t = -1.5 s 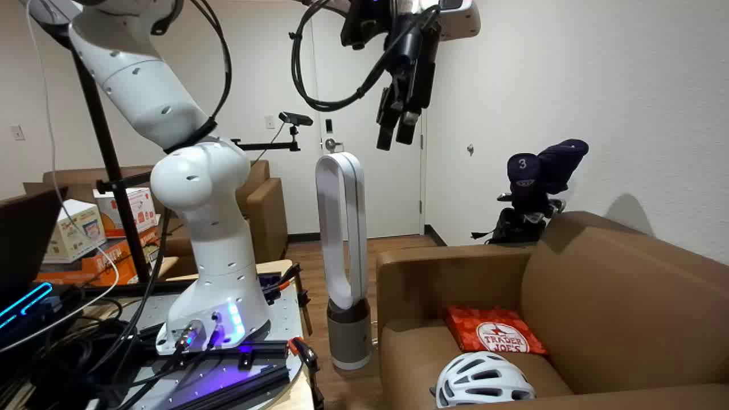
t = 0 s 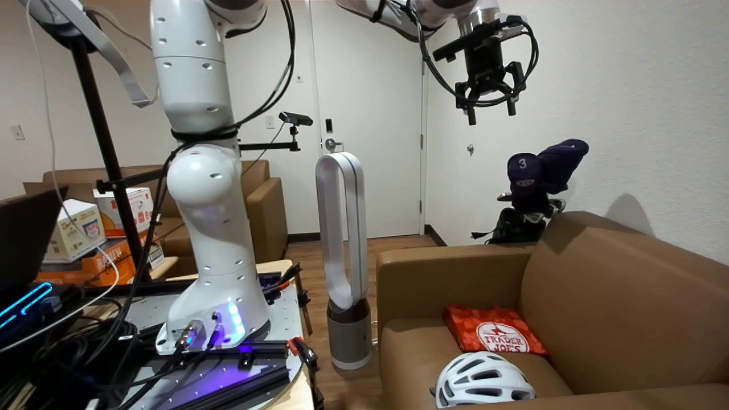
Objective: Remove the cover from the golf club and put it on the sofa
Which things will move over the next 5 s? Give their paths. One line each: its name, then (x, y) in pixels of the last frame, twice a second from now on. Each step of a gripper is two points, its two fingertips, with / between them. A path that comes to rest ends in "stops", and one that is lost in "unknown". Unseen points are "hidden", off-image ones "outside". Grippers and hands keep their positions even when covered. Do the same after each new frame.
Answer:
navy golf club cover marked 3: (525, 180) (525, 180) (525, 180) (525, 180) (525, 180) (525, 181) (525, 181) (525, 180) (526, 176) (526, 170) (526, 162)
gripper: (511, 116)/(475, 125) (517, 112)/(481, 120) (516, 132)/(487, 133) (514, 145)/(488, 146) (518, 152)/(492, 152) (523, 164)/(498, 165) (524, 166)/(509, 167) (519, 162)/(517, 162) (527, 154)/(525, 154) (524, 153)/(522, 153) (522, 139)/(520, 140)

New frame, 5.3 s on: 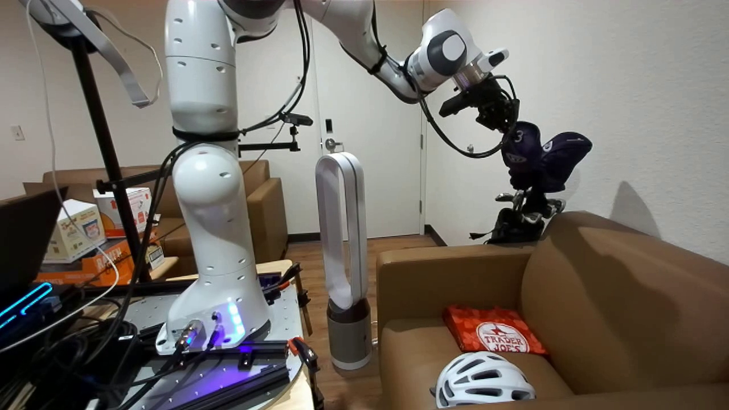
navy golf club cover marked 3: (522, 155) (501, 172) (492, 197) (483, 222) (458, 243) (440, 263) (463, 272) (482, 278) (479, 285) (477, 295) (477, 302)
gripper: (515, 138)/(513, 138) (499, 140)/(497, 141) (490, 154)/(489, 154) (487, 195)/(485, 195) (462, 215)/(460, 215) (459, 234)/(457, 234) (486, 242)/(483, 242) (498, 249)/(495, 248) (495, 252)/(493, 252) (489, 275)/(487, 275) (490, 292)/(488, 291)

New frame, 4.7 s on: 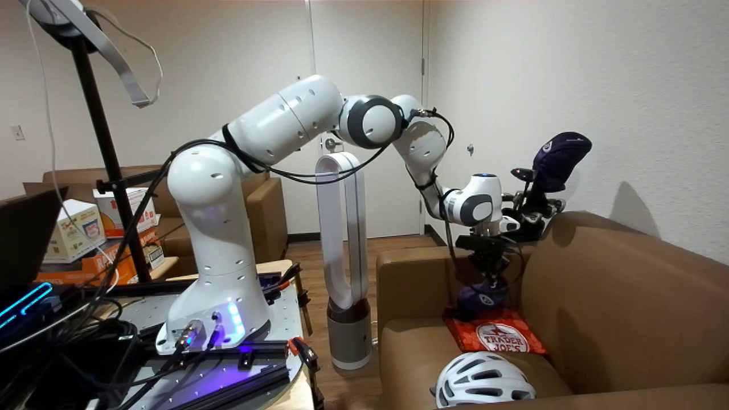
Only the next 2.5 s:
navy golf club cover marked 3: (477, 301) (477, 304) (476, 306) (485, 313) stops
gripper: (491, 283)/(489, 282) (488, 299)/(486, 298) (496, 294)/(485, 291) (510, 280)/(487, 275) (513, 252)/(487, 247) (503, 250)/(477, 241)

